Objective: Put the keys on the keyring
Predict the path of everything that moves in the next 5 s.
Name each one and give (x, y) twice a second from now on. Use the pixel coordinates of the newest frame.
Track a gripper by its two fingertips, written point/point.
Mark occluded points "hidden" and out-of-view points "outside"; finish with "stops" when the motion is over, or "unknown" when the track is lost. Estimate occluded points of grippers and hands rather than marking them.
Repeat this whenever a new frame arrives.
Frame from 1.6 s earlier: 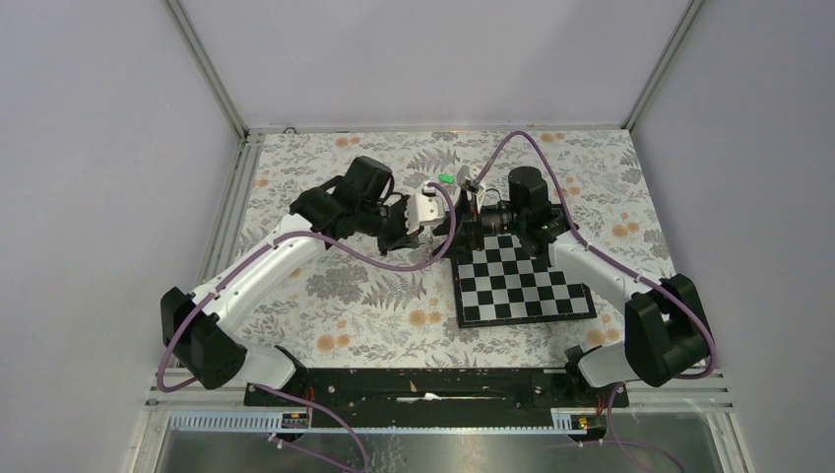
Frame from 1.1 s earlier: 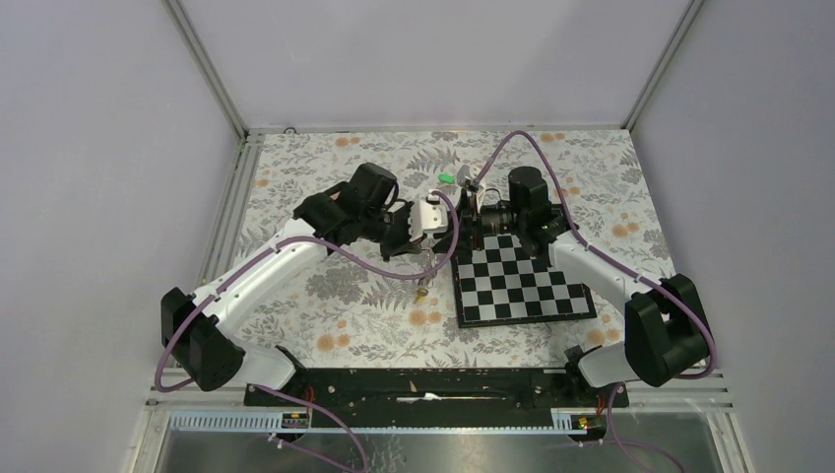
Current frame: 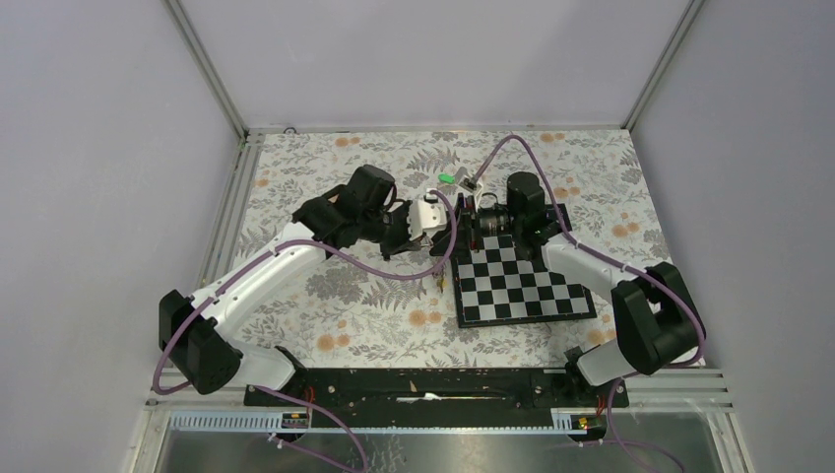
robot's left gripper: (421, 248)/(421, 248) (420, 248)/(420, 249) (420, 243)/(421, 251) (410, 231)/(414, 250) (423, 235)/(425, 252) (427, 243)/(427, 244) (417, 245)/(417, 246) (419, 255)/(419, 256) (426, 257)/(426, 258) stops
robot's right gripper: (429, 252)/(429, 242) (427, 247)/(427, 245) (427, 244)/(427, 243) (432, 238)/(432, 238) (433, 238)/(433, 237) (433, 238)/(433, 237) (439, 247)/(441, 235) (443, 248)/(445, 231) (439, 253)/(439, 238) (434, 260)/(434, 248) (433, 256)/(433, 251)

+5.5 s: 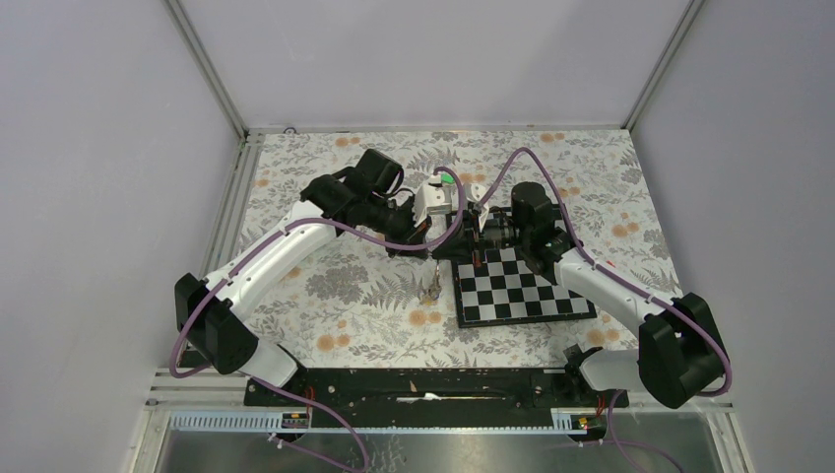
metal keyring with keys: (434, 280) (436, 277) (436, 275) (437, 270) stops
robot's left gripper: (428, 256)/(428, 256) (428, 256)/(428, 256) (429, 255)/(429, 256) (419, 238)/(421, 254) (427, 229)/(429, 243) (433, 232)/(433, 242) (434, 232)/(435, 239) (434, 236)/(434, 240) (435, 237)/(435, 239) (435, 238)/(435, 238) (430, 245)/(430, 246)
robot's right gripper: (432, 255)/(432, 255) (431, 256)/(431, 254) (431, 255)/(431, 255) (435, 245)/(435, 245) (436, 239)/(436, 239) stops

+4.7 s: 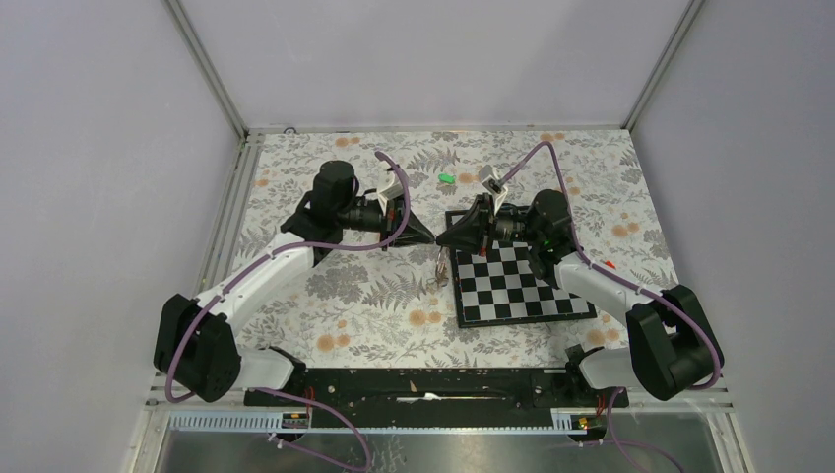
metal keyring with keys: (441, 264) (433, 267) (431, 261) (426, 261) (411, 272) stops
robot's left gripper: (434, 239)/(434, 239) (426, 247)/(426, 248) (425, 246)/(425, 246) (418, 241)/(418, 241) (406, 250)/(406, 250) stops
robot's right gripper: (436, 239)/(437, 238) (440, 245)/(441, 236) (439, 250)/(440, 241) (438, 223)/(446, 206) (436, 188)/(454, 177) (447, 175)/(462, 174) (448, 176)/(459, 177) (447, 179)/(456, 180) (449, 178)/(452, 178) stops

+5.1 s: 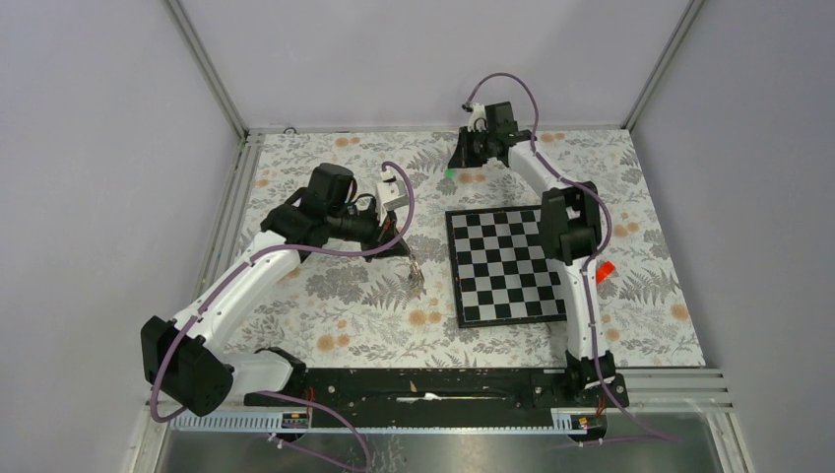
metal keyring with keys: (414, 272) (415, 264) (425, 265) (445, 269) (446, 274) (450, 275) stops
green-tagged key: (449, 172) (449, 183) (460, 225) (457, 250) (454, 256) stops
robot's left gripper: (409, 251)/(410, 251) (409, 245)/(409, 245) (422, 241)/(422, 241) (440, 252)/(440, 252) (445, 254)/(445, 254) stops
robot's right gripper: (449, 167)/(449, 167) (448, 173)/(448, 173) (460, 217)/(460, 217) (457, 245)/(457, 245) (456, 251)/(456, 251) stops

